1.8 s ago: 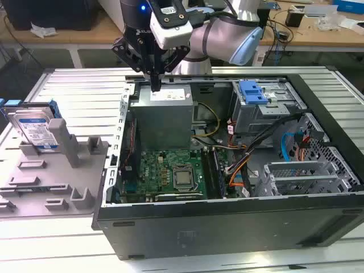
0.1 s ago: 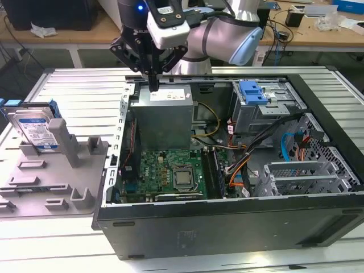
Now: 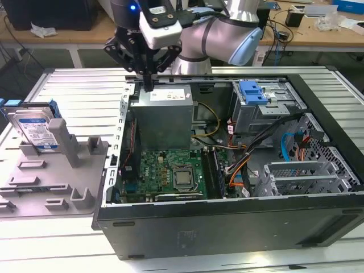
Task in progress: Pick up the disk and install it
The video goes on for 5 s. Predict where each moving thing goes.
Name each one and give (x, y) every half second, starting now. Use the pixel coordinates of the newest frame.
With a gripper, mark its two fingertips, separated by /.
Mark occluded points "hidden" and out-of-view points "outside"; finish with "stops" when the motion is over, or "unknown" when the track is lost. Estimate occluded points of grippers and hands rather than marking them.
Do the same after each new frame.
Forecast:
gripper: (150, 90)/(149, 90) (139, 89)/(138, 89) (126, 89)/(126, 89) (115, 89)/(115, 89) (99, 88)/(98, 88) (85, 88)/(85, 88) (72, 87)/(72, 87) (60, 87)/(60, 87) (43, 87)/(43, 87) (29, 86)/(29, 86) (19, 86)/(19, 86)

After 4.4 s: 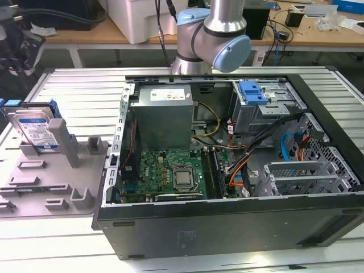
gripper: (32, 86)/(31, 86) (21, 86)/(20, 86) (9, 85)/(9, 85) (2, 84)/(1, 84) (1, 84)/(1, 84) (1, 83)/(1, 83) (1, 83)/(0, 83) stops

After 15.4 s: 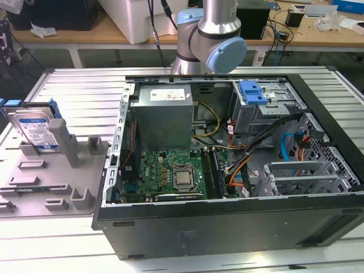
gripper: (6, 79)/outside (6, 79)/outside (6, 79)/outside (5, 80)/outside (5, 81)/outside (6, 82)/outside (6, 84)/outside (6, 85)/outside (7, 86)/outside stops

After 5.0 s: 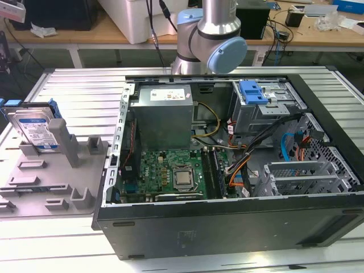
gripper: (7, 89)/outside (8, 91)/outside (9, 92)/(1, 102) (10, 94)/(2, 104) (11, 95)/(2, 105) (11, 95)/(3, 105) (11, 95)/(3, 104) (12, 94)/(4, 104) (12, 96)/(4, 106) (13, 97)/(5, 107) (14, 98)/(6, 108)

